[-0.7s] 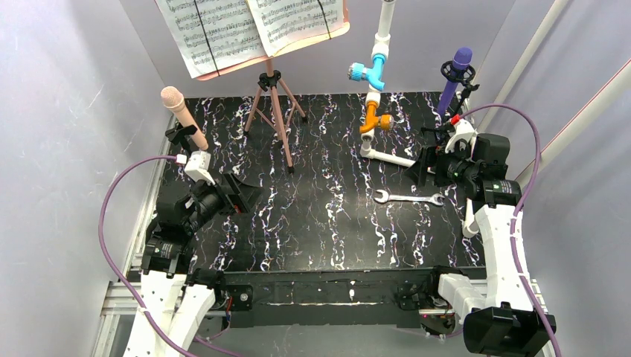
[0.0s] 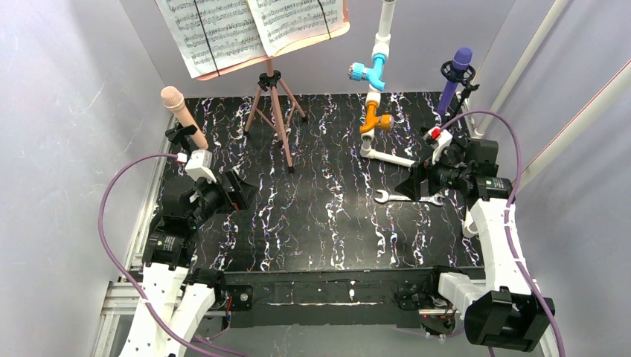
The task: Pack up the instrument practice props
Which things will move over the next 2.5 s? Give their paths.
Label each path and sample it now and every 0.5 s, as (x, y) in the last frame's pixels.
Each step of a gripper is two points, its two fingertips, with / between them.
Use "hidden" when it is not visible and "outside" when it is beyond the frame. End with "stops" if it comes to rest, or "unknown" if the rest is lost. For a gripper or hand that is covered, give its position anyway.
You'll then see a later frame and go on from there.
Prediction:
left gripper: (258, 187)/(246, 209) (248, 176)/(242, 194) (230, 155)/(233, 176) (212, 144)/(221, 168) (197, 138)/(210, 164) (193, 138)/(205, 162)
right gripper: (395, 188)/(415, 201) (386, 210)/(410, 221) (385, 214)/(409, 224) stops

